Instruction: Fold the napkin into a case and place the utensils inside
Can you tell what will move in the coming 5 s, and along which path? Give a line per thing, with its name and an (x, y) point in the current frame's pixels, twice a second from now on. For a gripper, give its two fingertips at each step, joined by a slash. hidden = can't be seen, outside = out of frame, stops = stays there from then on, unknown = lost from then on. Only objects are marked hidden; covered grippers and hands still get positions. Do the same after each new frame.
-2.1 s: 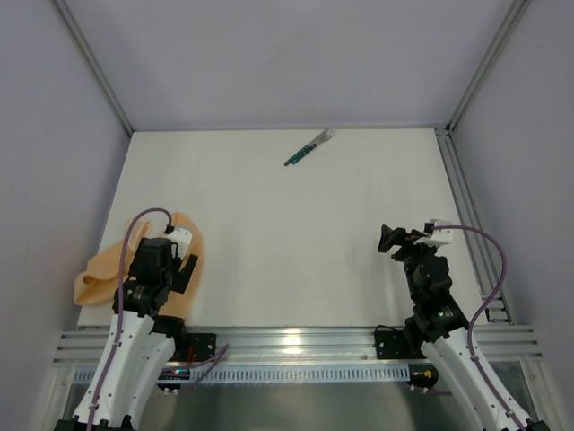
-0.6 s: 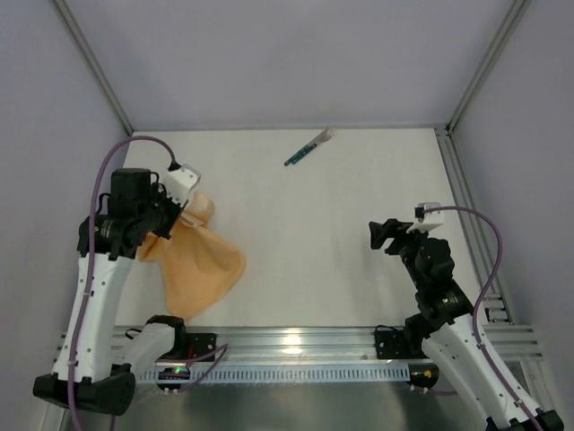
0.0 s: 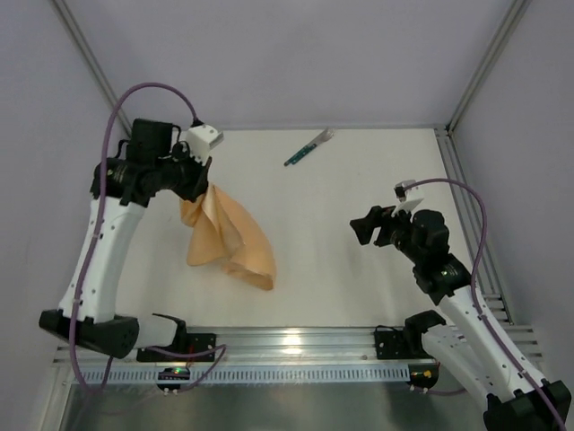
peach cloth napkin: (228, 235) (254, 247) (260, 250) (259, 248) (256, 244) (240, 201) (226, 199) (234, 244) (246, 249) (247, 247) (248, 245)
robot's left gripper: (210, 187)/(210, 187) (265, 222)/(265, 222) (266, 211)/(275, 223) (199, 213)/(222, 231) (201, 255)/(207, 260) (164, 181)/(164, 181) (152, 189)/(152, 189) (162, 190)/(189, 201) (190, 273)/(200, 301) (202, 287)/(203, 317) (197, 289)/(197, 308)
robot's right gripper: (352, 222)/(373, 217) (328, 240)/(344, 237) (297, 253)/(311, 250) (282, 243)/(293, 243) (279, 238)/(279, 238) (283, 169)/(283, 169) (308, 199)/(308, 199) (309, 216)/(309, 216) (318, 212)/(318, 212) (322, 211)/(322, 211) (322, 208)/(322, 208)

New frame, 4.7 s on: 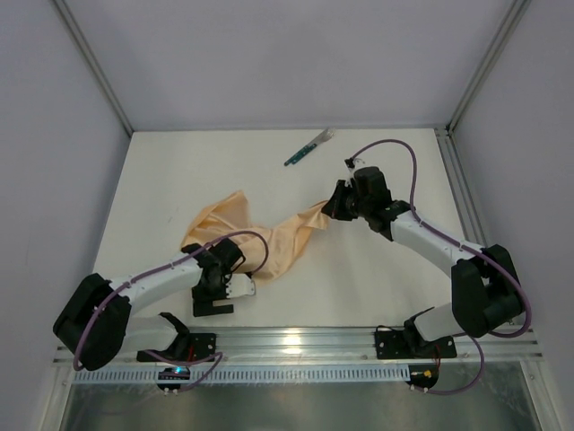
peach cloth napkin: (248, 246) (248, 244) (271, 228) (274, 231) (269, 227) (257, 187) (265, 158) (278, 225) (279, 230) stops
robot's left gripper: (200, 283)/(201, 313) (199, 295)/(199, 300) (213, 231)/(213, 231) (162, 206)/(162, 206) (152, 171)/(152, 171) (151, 126)/(151, 126) (175, 170)/(175, 170) (195, 268)/(195, 268) (191, 273)/(191, 273) (191, 282)/(191, 282) (191, 284)/(191, 284)
robot's right gripper: (323, 210)/(323, 210) (322, 208)/(322, 208) (332, 189)/(332, 189) (386, 165)/(386, 165) (368, 156)/(368, 156) (341, 122)/(341, 122) (338, 174)/(338, 174) (356, 238)/(368, 241) (347, 262)/(361, 262) (356, 295)/(368, 297) (357, 294)/(357, 294)

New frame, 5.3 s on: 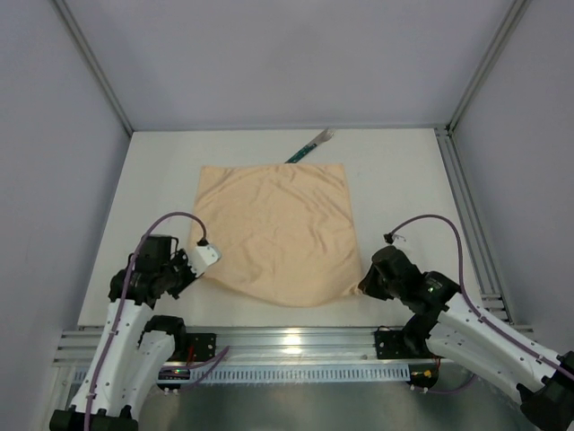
peach cloth napkin: (274, 233) (274, 233) (277, 239) (274, 234) (272, 230) (271, 225) (272, 219) (272, 217) (272, 217) (272, 217) (272, 225)
robot's left gripper: (188, 279)/(188, 279) (182, 271)/(182, 271) (181, 276)/(181, 276) (183, 251)/(183, 251) (193, 212)/(193, 212) (194, 209)/(194, 209) (196, 195)/(196, 195) (191, 192)/(204, 199) (176, 209)/(194, 216) (183, 237)/(195, 240) (194, 246)/(194, 246)
robot's right gripper: (360, 287)/(360, 287) (364, 271)/(364, 271) (374, 266)/(374, 266) (360, 236)/(360, 236) (342, 200)/(342, 200) (347, 196)/(347, 196) (347, 190)/(347, 190) (341, 188)/(349, 192) (354, 201)/(370, 206) (345, 237)/(358, 241) (352, 249)/(352, 249)

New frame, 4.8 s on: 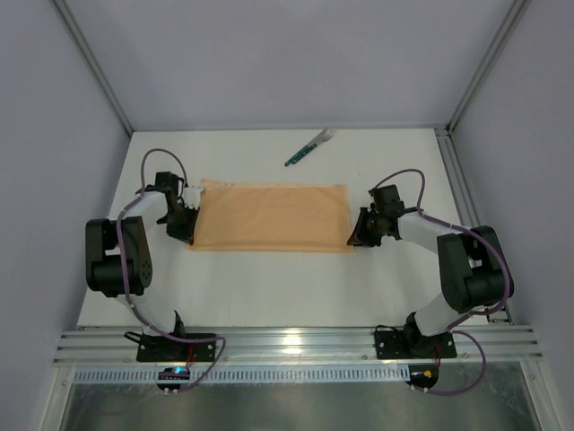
peach cloth napkin: (272, 218) (272, 236) (272, 255) (271, 261) (270, 261) (270, 260) (269, 261) (267, 259) (265, 255) stops
robot's left gripper: (192, 243)/(193, 243) (190, 269)/(190, 269) (172, 262)/(184, 269) (184, 234)/(193, 237) (187, 232)/(192, 233) (189, 233)/(195, 235) (190, 234)/(192, 234) (191, 231)/(191, 231) (191, 217)/(191, 217) (191, 222)/(192, 223) (188, 224)/(193, 226)
robot's right gripper: (348, 243)/(350, 244) (361, 267)/(361, 267) (360, 263)/(373, 267) (343, 216)/(348, 216) (342, 217)/(347, 216) (341, 218)/(341, 218) (341, 220)/(341, 220) (342, 216)/(342, 216) (342, 211)/(345, 211) (339, 221)/(344, 221) (335, 222)/(340, 222)

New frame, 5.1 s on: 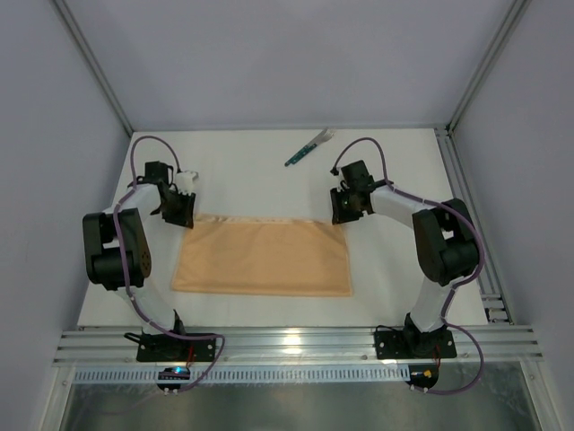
robot's left gripper: (187, 225)/(193, 226) (189, 227)/(190, 227) (189, 220)/(189, 220) (191, 217)/(191, 217) (195, 211)/(196, 211) (195, 212)/(199, 213) (195, 212)/(199, 213) (186, 239)/(191, 241) (185, 268)/(189, 270) stops
robot's right gripper: (334, 223)/(339, 222) (338, 224)/(339, 224) (341, 221)/(341, 221) (345, 215)/(345, 215) (349, 216)/(349, 216) (349, 218)/(349, 218) (345, 216)/(354, 216) (328, 222)/(331, 222) (330, 275)/(330, 275) (350, 274)/(350, 274) (253, 272)/(253, 272)

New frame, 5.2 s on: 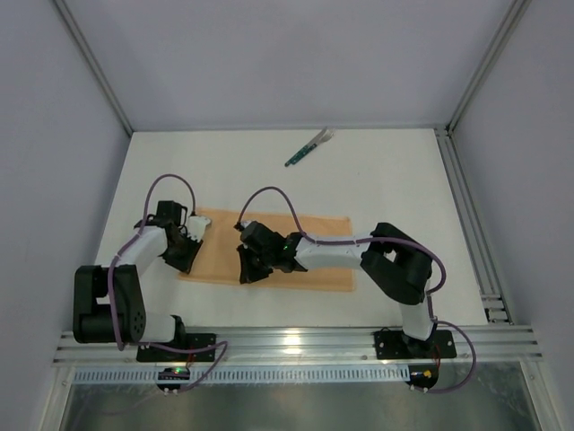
peach cloth napkin: (270, 250) (270, 250) (270, 250) (270, 250) (270, 250) (270, 250) (270, 250) (270, 250) (272, 251) (277, 254) (280, 257)
robot's right gripper: (242, 281)/(242, 281) (243, 285)/(243, 285) (238, 282)/(238, 282) (234, 279)/(234, 279) (265, 278)/(265, 278) (303, 278)/(303, 278) (332, 282)/(332, 282) (342, 285)/(342, 285) (346, 289)/(346, 289) (351, 290)/(360, 296) (356, 284)/(367, 291)

